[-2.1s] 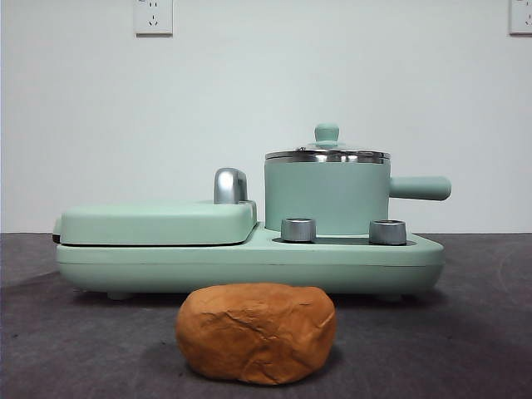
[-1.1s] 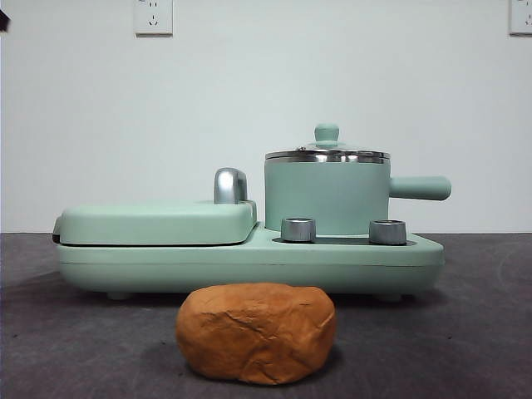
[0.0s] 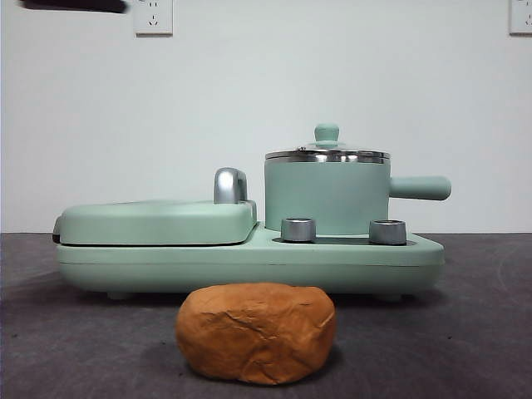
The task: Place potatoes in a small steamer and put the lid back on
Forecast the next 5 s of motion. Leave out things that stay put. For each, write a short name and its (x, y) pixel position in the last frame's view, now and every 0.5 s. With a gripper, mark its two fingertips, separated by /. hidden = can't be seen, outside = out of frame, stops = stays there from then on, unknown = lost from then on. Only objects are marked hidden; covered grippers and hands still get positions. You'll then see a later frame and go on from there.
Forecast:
glass lid with green knob: (327, 147) (327, 147) (327, 147) (327, 147) (327, 147) (327, 147) (324, 140) (304, 91) (276, 23) (199, 37) (102, 33)
left gripper: (124, 11)/(128, 6) (244, 55)/(273, 41) (301, 88)/(330, 79) (317, 121)/(347, 115) (324, 139)/(346, 135) (336, 139)/(345, 136) (333, 130)/(342, 127) outside outside (180, 22)/(199, 19) (132, 15)/(152, 12)
right gripper: outside outside outside outside outside outside outside outside (528, 76)/(530, 80) (501, 75)/(506, 80) (435, 110)/(442, 115)

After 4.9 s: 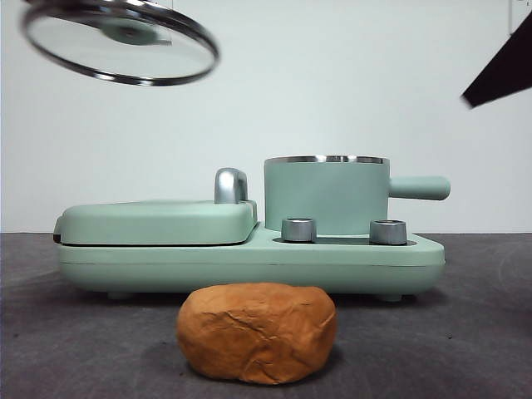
orange-brown potato: (256, 333) (256, 333) (256, 333) (253, 326) (252, 317) (251, 333) (248, 338) (274, 212) (327, 71) (340, 98) (329, 153)
glass lid with green knob: (121, 40) (54, 17) (35, 8) (30, 14) stops
right gripper: (465, 100)/(472, 105) (360, 138)/(368, 143) (277, 238)/(287, 238) (249, 311)/(265, 295) (245, 328)/(261, 303) (248, 335)/(262, 316) (247, 361)/(264, 330) (264, 237)/(295, 212) (308, 80)/(349, 72) (323, 104)/(360, 97) (315, 159)/(346, 153)

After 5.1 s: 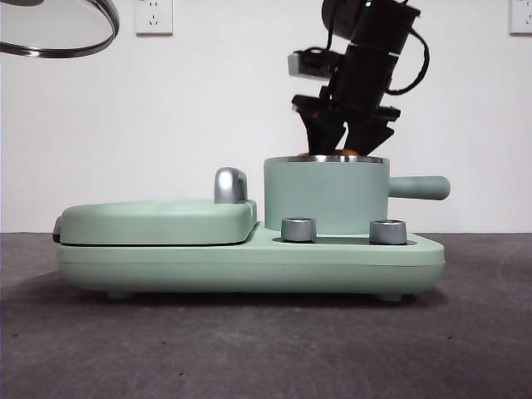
glass lid with green knob: (29, 15) (25, 23) (28, 22) (47, 19) (118, 26) (213, 58) (277, 93) (313, 121) (318, 133) (321, 144) (323, 144)
left gripper: outside outside outside outside outside (220, 36)/(236, 33) (285, 77)/(297, 73) (322, 110)/(331, 107) (327, 121)/(336, 119) (330, 136)/(339, 133) (333, 136)/(342, 133)
right gripper: (315, 175)/(345, 169) (307, 175)/(344, 169) (374, 0)/(407, 2) (473, 0)/(492, 4) outside outside outside outside outside outside outside

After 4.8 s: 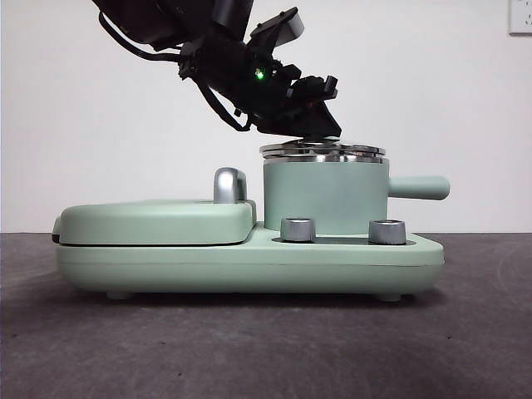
left gripper: (332, 136)/(341, 133) (334, 136)/(343, 134) (335, 139)/(344, 136) (327, 139)/(347, 136) (298, 112)/(332, 103) (229, 79)/(265, 58) (120, 66)/(161, 33) outside outside outside outside

